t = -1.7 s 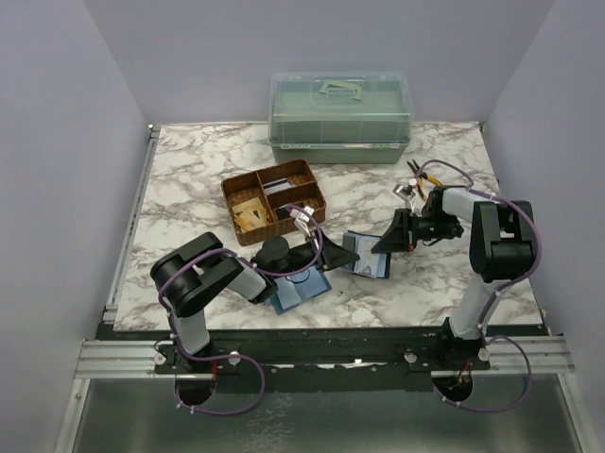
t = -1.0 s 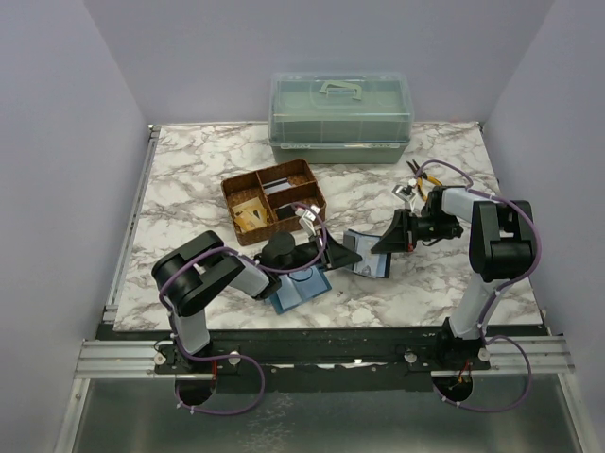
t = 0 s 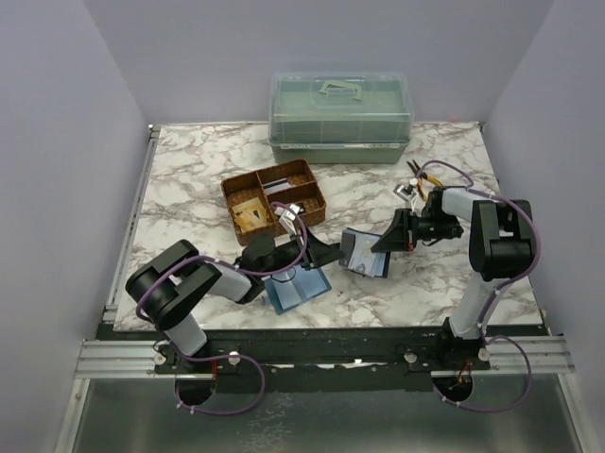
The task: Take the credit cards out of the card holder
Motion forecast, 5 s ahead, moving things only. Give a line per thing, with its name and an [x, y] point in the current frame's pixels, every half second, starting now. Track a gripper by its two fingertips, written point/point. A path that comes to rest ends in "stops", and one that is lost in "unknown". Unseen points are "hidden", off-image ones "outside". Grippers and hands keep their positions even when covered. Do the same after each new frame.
black card holder with blue sleeves: [365, 253] [366, 253] [367, 254] [373, 261] stops
silver-white credit card: [362, 255] [362, 254] [362, 255] [351, 254] [338, 244] [320, 220] [301, 192] [283, 168] [277, 163] [284, 170] hidden
robot's left gripper: [341, 254]/[344, 253] [349, 252]/[354, 252] [358, 258]/[358, 258] [346, 258]/[346, 258] [331, 246]/[331, 246] [315, 222]/[315, 222] [293, 201]/[293, 201] [270, 196]/[270, 196] [268, 171]/[268, 171] [279, 178]/[279, 178] [275, 178]/[279, 185]

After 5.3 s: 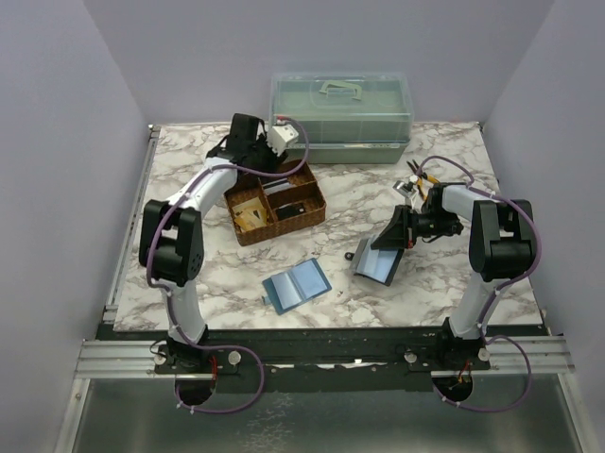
black card holder with blue sleeves: [377, 260] [386, 264] [389, 270] [390, 275] stops
robot's left gripper: [269, 163]/[276, 171] [279, 190]/[297, 195] [322, 229]/[338, 240] [349, 258]/[368, 259] [363, 260]/[381, 260] [367, 265]/[388, 264] [368, 269]/[389, 270] stops
robot's right gripper: [371, 245]/[371, 245] [375, 248]/[375, 248] [392, 259]/[392, 259] [405, 266]/[411, 263] [404, 244]/[414, 237] [384, 244]/[388, 238] [381, 246]/[385, 243] [379, 250]/[383, 248] [376, 254]/[380, 252] stops

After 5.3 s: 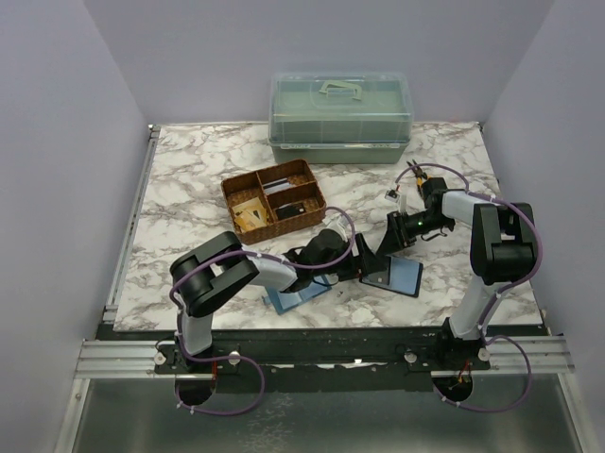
robot's right gripper: [377, 254]/[380, 252] [377, 254]/[381, 253] [379, 249]/[384, 247] [395, 255]/[397, 254] [394, 261]/[396, 260] stops

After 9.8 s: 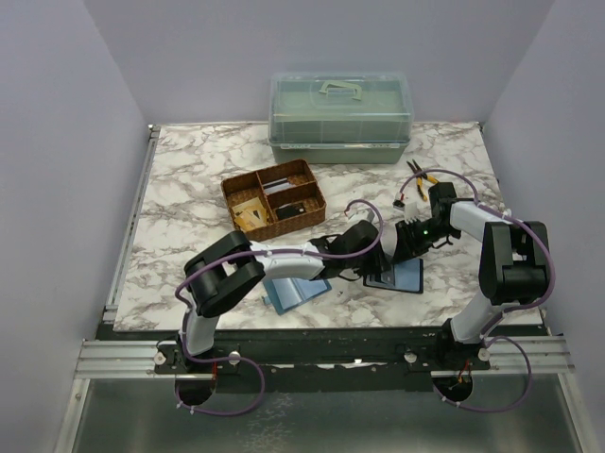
black card holder with blue sleeves: [393, 273] [393, 273] [392, 273] [378, 265] [397, 246] [389, 240] [387, 236] [388, 235] [389, 235] stops
dark grey credit card: [387, 270] [386, 269] [385, 269] [371, 263] [381, 244] [377, 240] [379, 236] stops
robot's left gripper: [382, 268]/[389, 267] [379, 269]/[384, 268] [382, 268]/[382, 268] [369, 262]/[369, 262] [377, 244]/[377, 244] [375, 241]/[375, 241] [377, 237]/[377, 237] [376, 236]/[376, 236] [380, 235]/[380, 235] [383, 236]/[383, 236] [376, 236]/[376, 236]
robot's right gripper: [393, 262]/[396, 260] [393, 262]/[396, 261] [395, 258]/[400, 256] [387, 239]/[390, 236] [383, 239]/[383, 237] [388, 233]/[388, 232] stops

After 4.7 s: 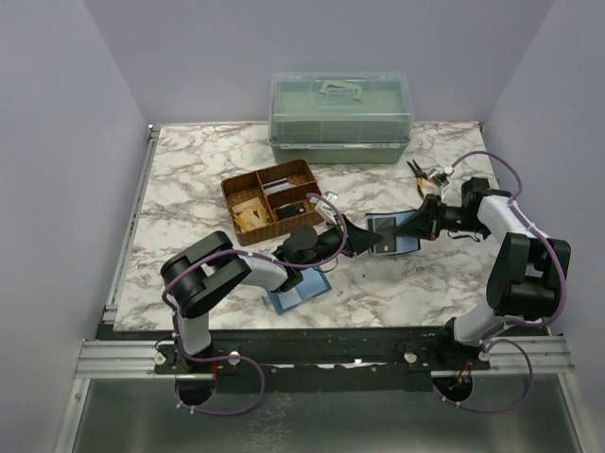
dark grey credit card: [385, 235] [377, 233] [370, 230] [372, 230] [375, 230] stops
robot's left gripper: [382, 236]/[382, 236] [375, 236]/[375, 236] [366, 231]/[366, 231] [371, 229]/[371, 229] [376, 230]/[376, 230] [376, 230]/[376, 230] [378, 229]/[378, 229] [379, 229]/[379, 229] [373, 231]/[373, 231] [368, 224]/[368, 224] [376, 225]/[376, 224]

